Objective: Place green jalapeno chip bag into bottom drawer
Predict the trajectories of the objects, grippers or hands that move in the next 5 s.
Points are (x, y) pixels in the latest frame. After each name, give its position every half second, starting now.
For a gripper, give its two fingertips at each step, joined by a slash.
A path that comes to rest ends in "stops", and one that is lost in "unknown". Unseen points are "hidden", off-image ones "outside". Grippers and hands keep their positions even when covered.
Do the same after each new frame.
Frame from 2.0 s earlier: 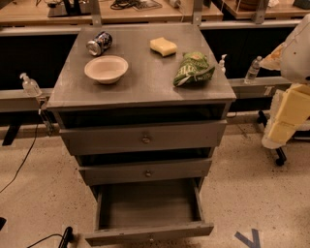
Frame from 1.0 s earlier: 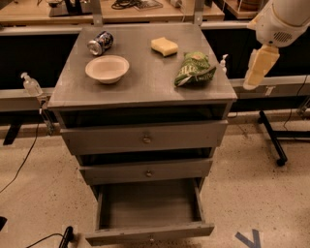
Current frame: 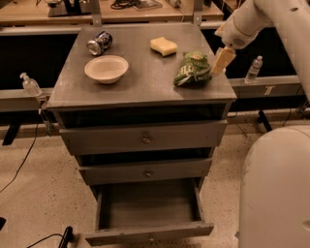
green jalapeno chip bag: (194, 69) (187, 64) (183, 62) (188, 54) (201, 42) (208, 57) (205, 71) (203, 74) (194, 96) (179, 131) (158, 173)
robot gripper: (213, 75)/(212, 70) (201, 72)/(200, 66) (192, 69)/(192, 62) (199, 50)/(201, 40) (216, 32)/(219, 20) (223, 47)/(229, 35) (219, 62)/(227, 50) (217, 66)/(225, 54) (210, 88)/(221, 77) (196, 123)/(208, 113) (171, 167)/(181, 157)

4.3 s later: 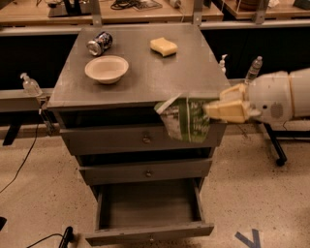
green jalapeno chip bag: (186, 118) (165, 159) (158, 172) (165, 172) (171, 176) (175, 182) (175, 189) (176, 194) (176, 194) (177, 192) (178, 190)
robot gripper: (204, 108)/(217, 98) (180, 152)/(190, 142) (171, 166)/(181, 156) (176, 167)/(186, 158) (181, 173)/(190, 164) (184, 180)/(192, 173) (184, 187)/(191, 180) (183, 192)/(190, 186) (182, 192)/(189, 186) (183, 191)/(190, 186) (184, 190)/(191, 185)

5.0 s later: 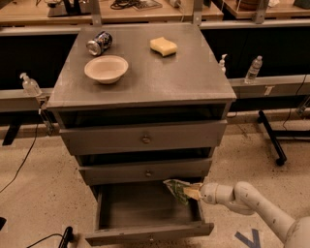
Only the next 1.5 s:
green jalapeno chip bag: (178, 190) (178, 191) (177, 198) (176, 208)
robot gripper: (184, 190)/(191, 185) (183, 190)/(190, 185) (181, 192)/(188, 184) (177, 195)/(186, 184)

